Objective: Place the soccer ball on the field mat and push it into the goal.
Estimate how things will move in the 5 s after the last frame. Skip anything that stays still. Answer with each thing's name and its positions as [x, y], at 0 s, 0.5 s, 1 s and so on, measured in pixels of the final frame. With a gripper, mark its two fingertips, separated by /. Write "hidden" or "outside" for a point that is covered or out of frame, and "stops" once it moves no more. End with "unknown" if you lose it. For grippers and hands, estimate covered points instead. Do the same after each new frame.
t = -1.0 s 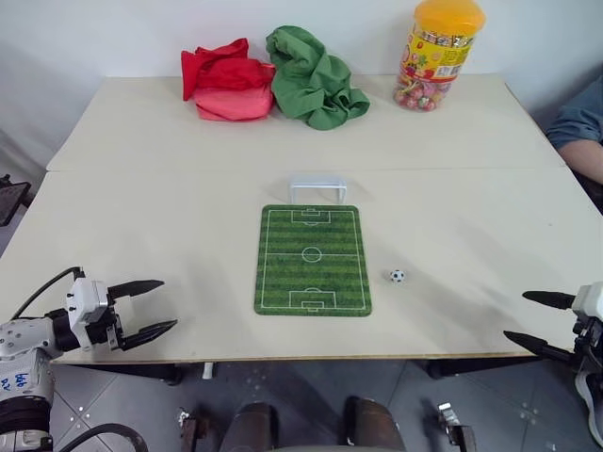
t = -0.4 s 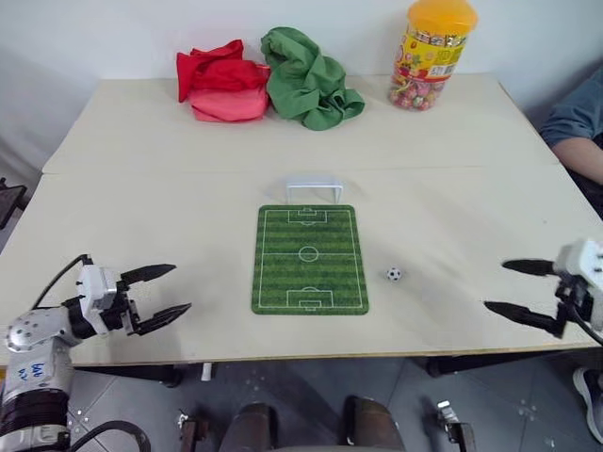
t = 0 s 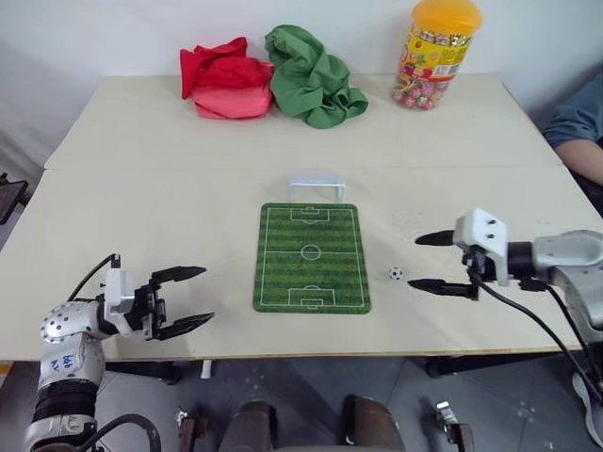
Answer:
small soccer ball: [396, 273] [393, 272] [393, 255] [335, 282] [304, 298] [307, 305] [308, 303] [309, 303] [310, 303] [306, 277] [301, 240]
green soccer field mat: [311, 257] [309, 257] [309, 257] [308, 257] [306, 257] [302, 256] [302, 256] [303, 256] [303, 256] [303, 241] [302, 219]
small white goal: [317, 188] [314, 186] [314, 186] [313, 186] [310, 186] [306, 186] [306, 186] [307, 186] [308, 186] [307, 175] [305, 157]
left gripper: [206, 269]/[215, 314] [212, 270]/[220, 316] [211, 271]/[218, 318] [214, 275]/[221, 323] [214, 280]/[220, 329] [215, 278]/[220, 328] [217, 274]/[223, 324] [215, 274]/[221, 323] [212, 273]/[217, 322] [206, 275]/[211, 326] [209, 268]/[214, 318]
right gripper: [415, 241]/[407, 282] [387, 251]/[385, 286] [384, 249]/[383, 263] [327, 276]/[328, 290] [298, 291]/[299, 307] [294, 284]/[298, 321] [294, 277]/[296, 312] [290, 291]/[292, 316] [289, 315]/[290, 326] [295, 288]/[295, 293] [307, 236]/[307, 240]

